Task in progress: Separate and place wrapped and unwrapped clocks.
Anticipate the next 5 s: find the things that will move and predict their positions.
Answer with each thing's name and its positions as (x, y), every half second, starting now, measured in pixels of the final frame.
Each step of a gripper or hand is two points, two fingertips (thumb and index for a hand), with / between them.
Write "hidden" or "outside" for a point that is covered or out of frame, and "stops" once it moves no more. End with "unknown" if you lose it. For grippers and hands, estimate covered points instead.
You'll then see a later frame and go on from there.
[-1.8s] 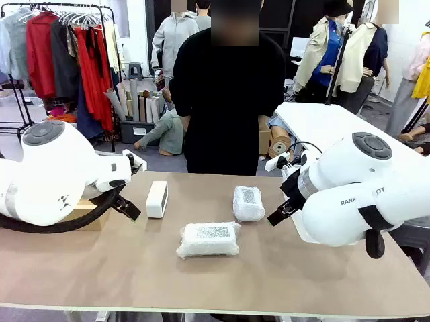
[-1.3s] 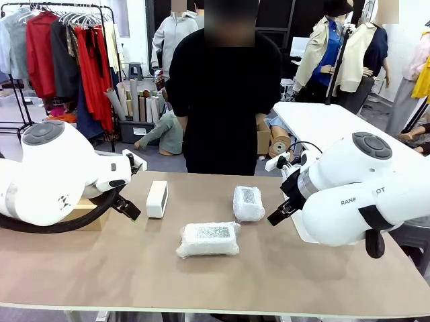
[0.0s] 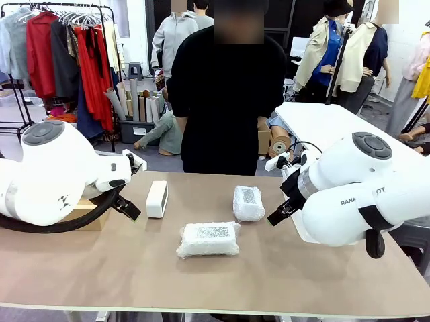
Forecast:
robot's left gripper: (135, 218)/(113, 204) (135, 219)/(113, 204) (148, 220)/(128, 206) (143, 208)/(131, 192) (131, 205)/(132, 183) (131, 205)/(132, 183) (130, 195)/(132, 173) (115, 170)/(119, 148) (95, 152)/(102, 130) (90, 142)/(96, 124) (101, 134)/(107, 121)
robot's right gripper: (291, 207)/(271, 222) (291, 207)/(271, 222) (282, 207)/(262, 221) (280, 194)/(264, 208) (284, 184)/(277, 203) (284, 184)/(279, 204) (289, 175)/(287, 195) (303, 152)/(307, 172) (313, 135)/(318, 151) (315, 132)/(320, 148) (314, 132)/(320, 146)

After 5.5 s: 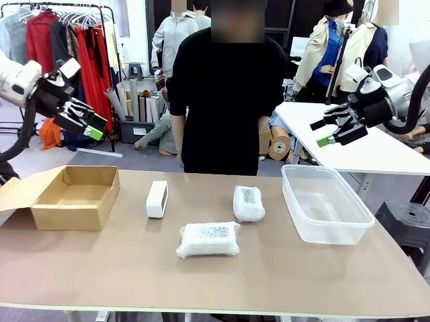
hand on the left: (184, 165)/(182, 169) (177, 165)/(172, 170) (169, 155)/(162, 160) (167, 145)/(159, 154) (173, 156)/(162, 168) (174, 157)/(163, 170) (173, 157)/(163, 170) (173, 156)/(163, 168) stops

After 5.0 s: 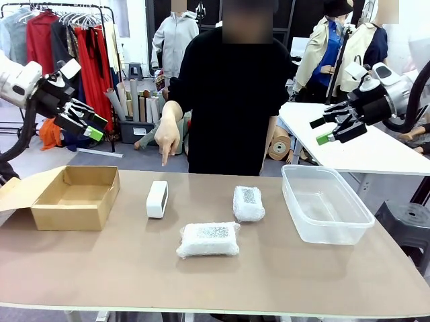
robot's right gripper: (312, 126)/(318, 140) (312, 126)/(318, 140) (310, 126)/(316, 140) (283, 122)/(281, 132) (257, 124)/(244, 129) (237, 126)/(220, 132) (231, 127)/(214, 132) (229, 127)/(211, 132) (202, 133)/(181, 136) (184, 143)/(156, 146) (169, 153)/(139, 155)

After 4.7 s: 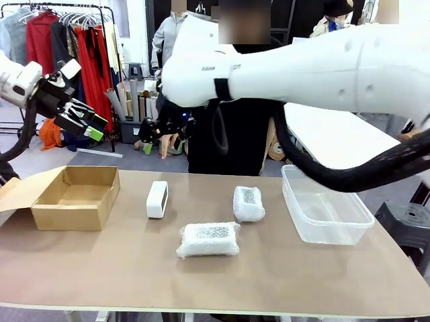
unwrapped white digital clock: (157, 199) (157, 199) (157, 199) (157, 199) (157, 199) (157, 199) (157, 199) (157, 199) (157, 199) (158, 199) (155, 190)
robot's right gripper: (174, 149)/(145, 151) (171, 160)/(142, 162) (172, 167)/(143, 168) (172, 168)/(143, 169) (169, 180)/(140, 177) (169, 188)/(142, 183) (172, 194)/(146, 190) (173, 199)/(147, 195) (167, 201)/(150, 198) (165, 201)/(151, 199) (161, 196)/(147, 194)

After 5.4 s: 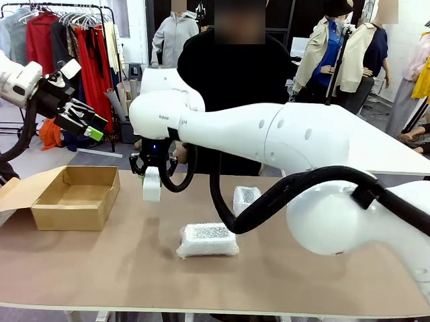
unwrapped white digital clock: (153, 182) (163, 165) (179, 147) (203, 130) (218, 120) (220, 121) (222, 122) (223, 122) (223, 122) (227, 122) (274, 119)
robot's right gripper: (160, 186)/(145, 185) (165, 167)/(148, 166) (185, 149)/(166, 148) (212, 131)/(193, 130) (231, 120)/(211, 117) (231, 124)/(212, 121) (232, 124)/(212, 121) (232, 124)/(212, 121) (232, 124)/(212, 121) (237, 124)/(217, 121) (287, 115)/(267, 112)

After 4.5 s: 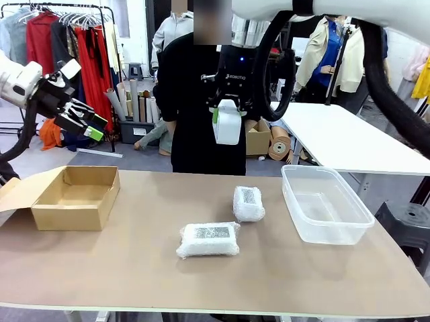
unwrapped white digital clock: (227, 122) (274, 119) (331, 140) (340, 155) (341, 158) (338, 162) (336, 173) (330, 180) (323, 184) (319, 191) (316, 199)
robot's right gripper: (237, 124)/(217, 121) (287, 115)/(267, 112) (344, 145)/(325, 144) (351, 155)/(333, 155) (349, 156)/(332, 156) (349, 159)/(331, 158) (343, 170)/(328, 168) (337, 182)/(323, 180) (331, 183)/(317, 181) (325, 189)/(312, 187) (324, 198)/(311, 196)

